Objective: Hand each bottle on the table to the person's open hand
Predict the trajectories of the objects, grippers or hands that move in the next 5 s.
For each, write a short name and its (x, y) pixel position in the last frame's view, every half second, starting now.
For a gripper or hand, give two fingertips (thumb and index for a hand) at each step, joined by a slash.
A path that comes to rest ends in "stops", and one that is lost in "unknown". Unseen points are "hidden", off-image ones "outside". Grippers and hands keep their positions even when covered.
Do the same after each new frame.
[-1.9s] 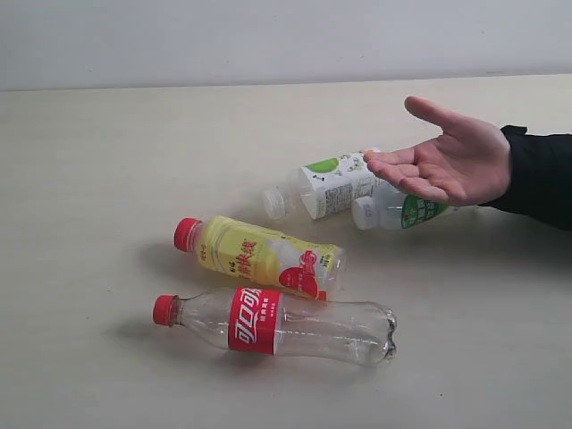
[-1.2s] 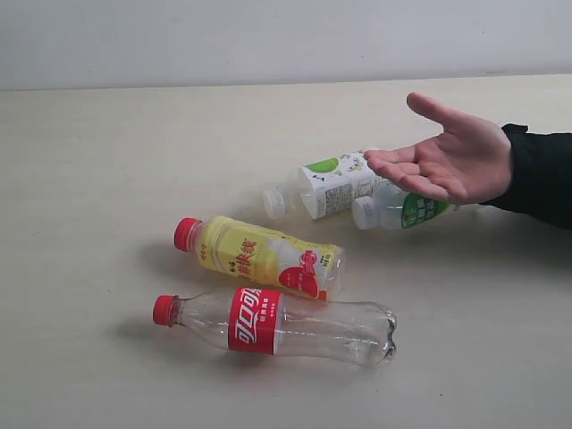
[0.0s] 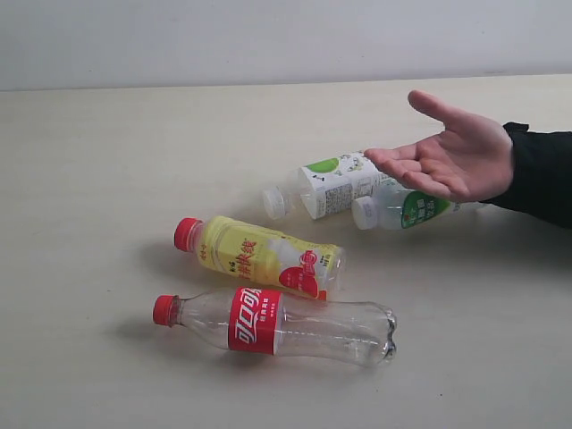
clear cola bottle with red label: (279, 324) (279, 324) (279, 324) (279, 324) (279, 324) (278, 327) (275, 334) (273, 342) (271, 346) stops
robot's right gripper: outside outside (452, 191)/(452, 190) (290, 368)/(303, 305) (287, 363)/(292, 292) (272, 358)/(279, 289) (277, 375)/(284, 308) (271, 376)/(280, 305) (267, 381)/(279, 304) (273, 397)/(285, 320) (273, 395)/(285, 326)

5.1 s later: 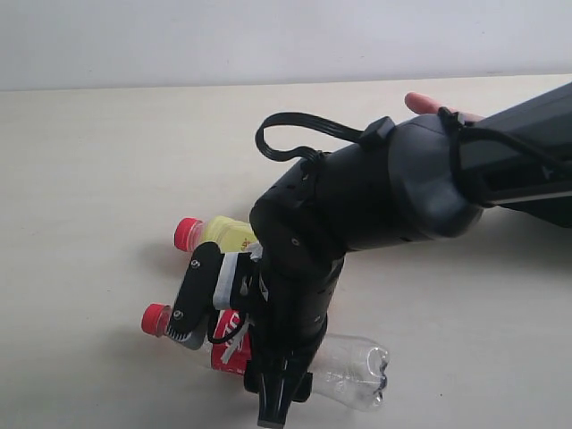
clear cola bottle with red label: (270, 349) (269, 345) (258, 298) (354, 186) (474, 128) (465, 155) (461, 160) stops
person's hand: (408, 97)/(366, 153) (408, 97)/(366, 153) (408, 97)/(365, 153) (408, 98)/(364, 154) (411, 98)/(364, 149) (417, 99)/(367, 140) (419, 101)/(370, 132) (421, 101)/(371, 128) (423, 100)/(373, 127) (423, 97)/(375, 126) (426, 86)/(376, 124)
robot's right gripper: (273, 395)/(285, 326) (274, 388)/(283, 331) (254, 353)/(269, 291) (335, 187)/(379, 138) (466, 135)/(521, 120) (428, 178)/(473, 163) (423, 178)/(474, 161) (417, 172)/(476, 152) (447, 85)/(492, 71) outside outside

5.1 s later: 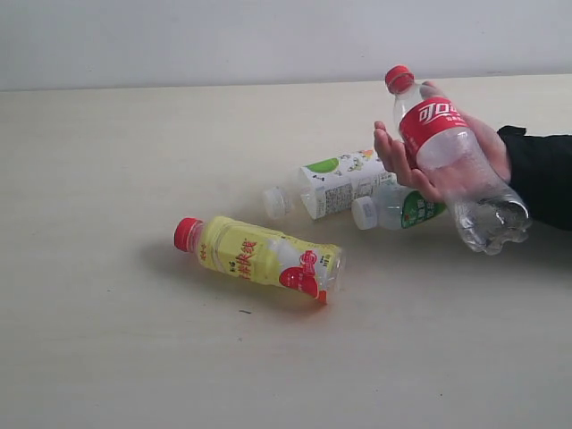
clear cola bottle with red label: (456, 161) (460, 156) (465, 154) hidden hidden hidden hidden hidden hidden hidden hidden
person's hand: (426, 84)/(376, 123) (427, 80)/(390, 111) (429, 78)/(400, 106) outside outside outside outside (536, 3)/(464, 55) (415, 81)/(357, 139) (414, 83)/(355, 142) (412, 85)/(354, 145)
robot's right gripper: outside outside outside outside outside outside outside outside outside outside (328, 118)/(334, 115)

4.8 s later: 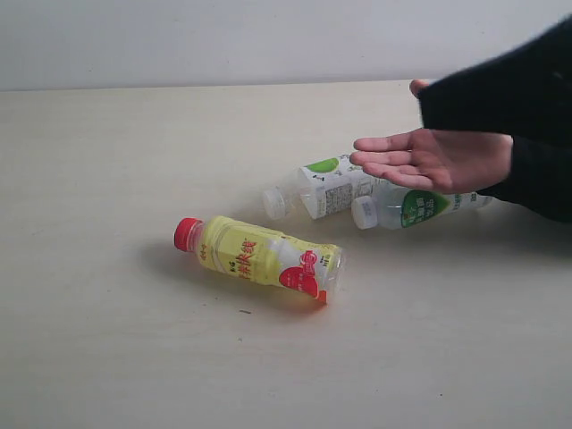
yellow bottle with red cap: (260, 256) (260, 256) (260, 256) (260, 256) (260, 256) (290, 208) (326, 148) (406, 108) (482, 124) (458, 158) (453, 162)
person's hand: (413, 84)/(355, 144) (410, 86)/(353, 146) (408, 91)/(349, 152) (407, 102)/(348, 160) (410, 110)/(348, 160) (409, 108)/(348, 160) (406, 105)/(348, 160) (406, 104)/(351, 158) (411, 103)/(359, 150) (415, 105)/(366, 144) (415, 107)/(366, 144)
robot's right gripper: (419, 112)/(425, 108) (270, 201)/(275, 195) (254, 258)/(275, 211) (248, 268)/(267, 209) (258, 286)/(275, 229) (242, 269)/(263, 225) (252, 189)/(297, 147) (383, 130)/(437, 98) (443, 147)/(501, 132) (415, 177)/(467, 165) (413, 177)/(465, 164)

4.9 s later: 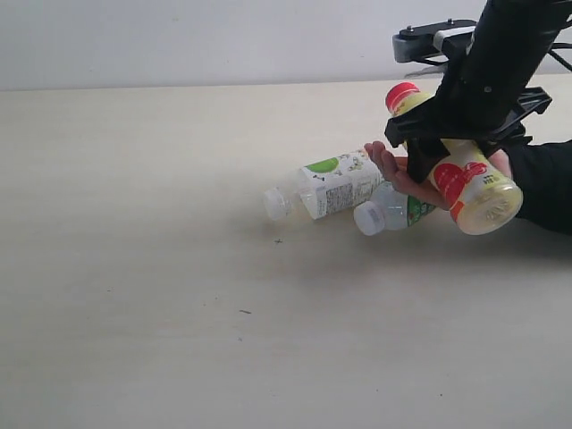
yellow bottle with red cap: (454, 161) (450, 164) (447, 164) (479, 126) (534, 63) hidden hidden hidden hidden hidden hidden
person's hand: (415, 106)/(366, 145) (416, 108)/(367, 143) (421, 108)/(369, 140) (465, 67)/(413, 93) (534, 0)/(484, 17) outside outside outside outside outside outside
robot's right gripper: (414, 177)/(465, 164) (406, 177)/(469, 162) (411, 150)/(476, 135) (570, 60)/(570, 60) outside stops

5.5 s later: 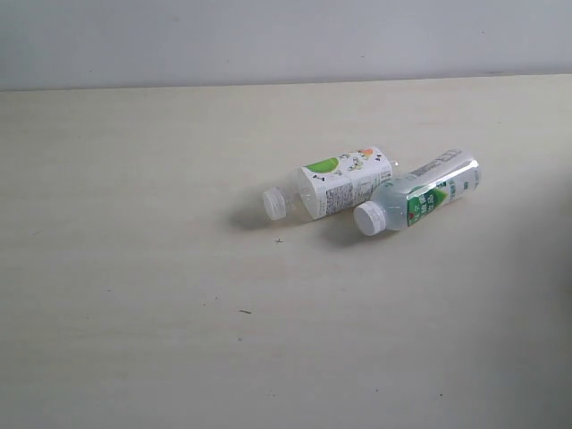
person's hand: outside outside outside outside outside (431, 63)/(384, 97) (424, 92)/(373, 138) (420, 109)/(369, 161) (417, 112)/(366, 165) (417, 111)/(366, 156) (417, 110)/(366, 148)
robot's right gripper: outside outside outside outside outside outside outside (462, 206)/(462, 206) (385, 289)/(385, 289) (388, 274)/(387, 265) (389, 278)/(377, 222)

